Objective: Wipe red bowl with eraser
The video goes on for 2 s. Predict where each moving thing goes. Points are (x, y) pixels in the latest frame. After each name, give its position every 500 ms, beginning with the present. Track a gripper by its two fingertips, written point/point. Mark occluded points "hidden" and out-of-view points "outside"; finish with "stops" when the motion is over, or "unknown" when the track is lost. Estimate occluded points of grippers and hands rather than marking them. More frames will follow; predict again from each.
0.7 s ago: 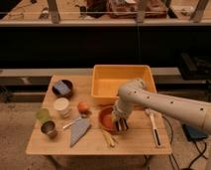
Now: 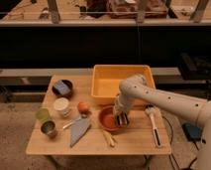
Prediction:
black striped eraser: (122, 119) (119, 117) (114, 116) (111, 118) (111, 122)
robot's right gripper: (117, 116)/(116, 116) (114, 113)/(112, 114) (108, 112)/(106, 112) (105, 115)/(104, 116) (106, 119)/(105, 119)

